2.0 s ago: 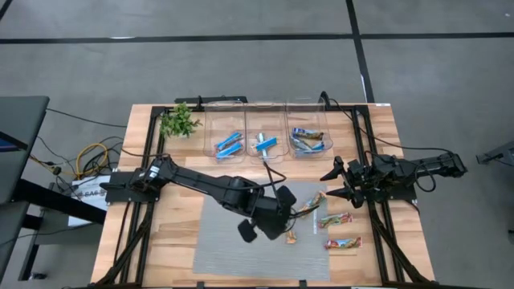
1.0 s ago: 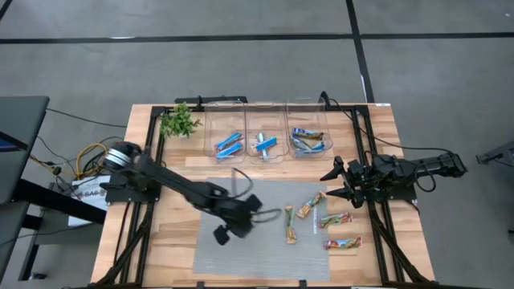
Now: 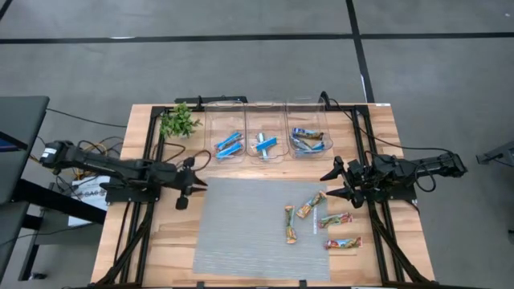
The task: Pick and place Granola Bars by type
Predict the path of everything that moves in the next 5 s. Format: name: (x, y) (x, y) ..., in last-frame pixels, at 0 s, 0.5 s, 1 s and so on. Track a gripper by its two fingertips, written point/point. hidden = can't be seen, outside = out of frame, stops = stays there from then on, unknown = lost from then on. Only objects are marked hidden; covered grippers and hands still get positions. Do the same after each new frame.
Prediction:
robot's left gripper: (208, 187)/(208, 190) (210, 170)/(210, 173) (205, 160)/(205, 163) (200, 158)/(200, 160) stops
robot's right gripper: (326, 193)/(320, 181) (326, 193)/(320, 181) (326, 193)/(320, 181) (326, 193)/(320, 181) (326, 193)/(320, 181) (326, 193)/(320, 181) (327, 194)/(321, 184) (328, 189)/(324, 186) (329, 199)/(323, 185) (323, 202)/(316, 189) (317, 205)/(309, 193)

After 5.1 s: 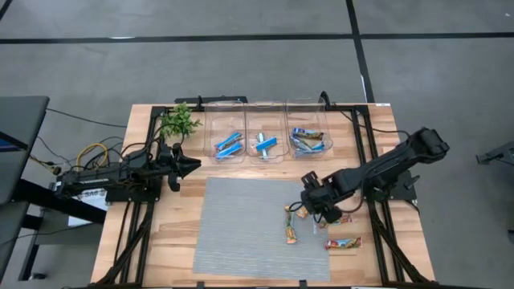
granola bar: (311, 204) (311, 204) (309, 204) (305, 203) (288, 190) (290, 176) (278, 159) (268, 134) hidden hidden hidden
robot's right gripper: (316, 207)/(308, 195) (317, 210)/(310, 198) (314, 206)/(311, 200) (309, 205)/(308, 202) (289, 193)/(288, 190) (290, 180)/(290, 177) (274, 156)/(275, 153) (268, 131)/(269, 128) (272, 137)/(272, 134) (270, 140)/(271, 137) (269, 143)/(271, 133)

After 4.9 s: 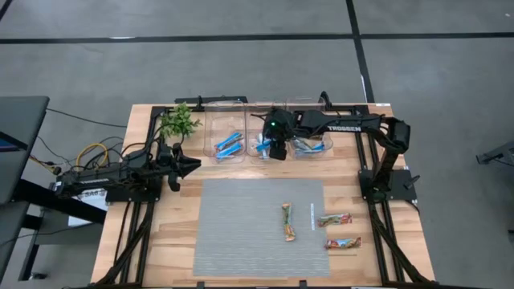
robot's right gripper: (270, 142)/(272, 133) (266, 145)/(267, 133) (283, 158)/(281, 144) (302, 199)/(294, 187) (308, 210)/(299, 205) (303, 207)/(294, 202) (295, 218)/(285, 215) (291, 222)/(281, 220) (292, 222)/(286, 221) (290, 221)/(288, 221) (287, 222)/(287, 222)

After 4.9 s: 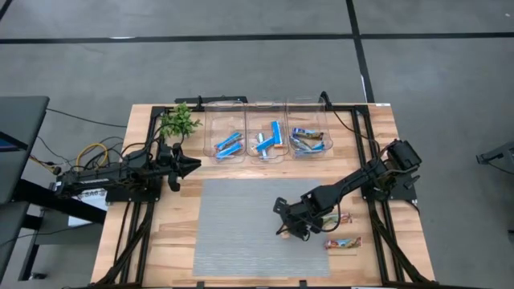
granola bar: (287, 221) (275, 210) (257, 206) (264, 165) (270, 124) (270, 124) stops
robot's right gripper: (288, 221)/(288, 221) (278, 211)/(278, 211) (261, 206)/(261, 206) (253, 143)/(253, 143) (272, 123)/(272, 123) (272, 127)/(274, 126) (264, 141)/(268, 136) (291, 190)/(289, 182) (333, 215)/(329, 203) (342, 223)/(340, 212) (341, 223)/(338, 211)

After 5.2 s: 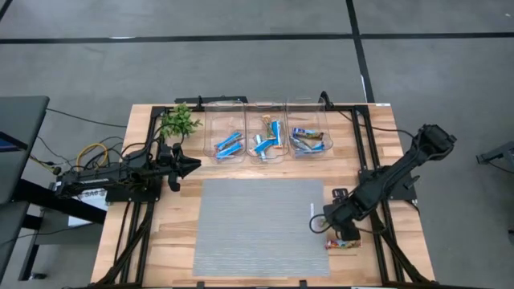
granola bar: (335, 219) (335, 219) (320, 224) (299, 214) (269, 185) (239, 155) (232, 185) stops
robot's right gripper: (339, 226)/(336, 215) (335, 220)/(333, 213) (328, 223)/(327, 219) (297, 225)/(296, 221) (274, 191)/(274, 187) (241, 150)/(243, 147) (225, 139)/(226, 135) (234, 162)/(235, 158) (236, 183)/(239, 172) (232, 197)/(236, 187) (228, 191)/(232, 182)

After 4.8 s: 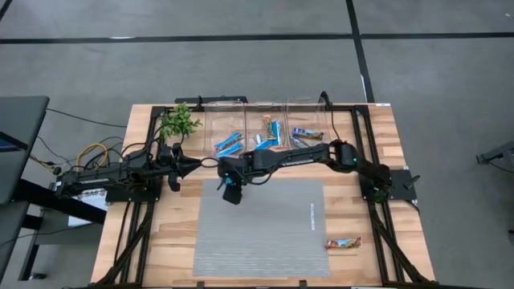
granola bar: (232, 185) (232, 185) (232, 187) (232, 188) (229, 185) hidden (222, 147) (222, 134) (224, 140) (225, 142) (227, 144)
robot's right gripper: (229, 190)/(233, 180) (230, 190)/(233, 181) (232, 192)/(235, 183) (233, 195)/(236, 188) (229, 191)/(230, 189) (228, 186)/(228, 183) (228, 153)/(229, 151) (229, 139)/(230, 137) (227, 144)/(231, 137) (224, 148)/(229, 140) (244, 161)/(246, 150)

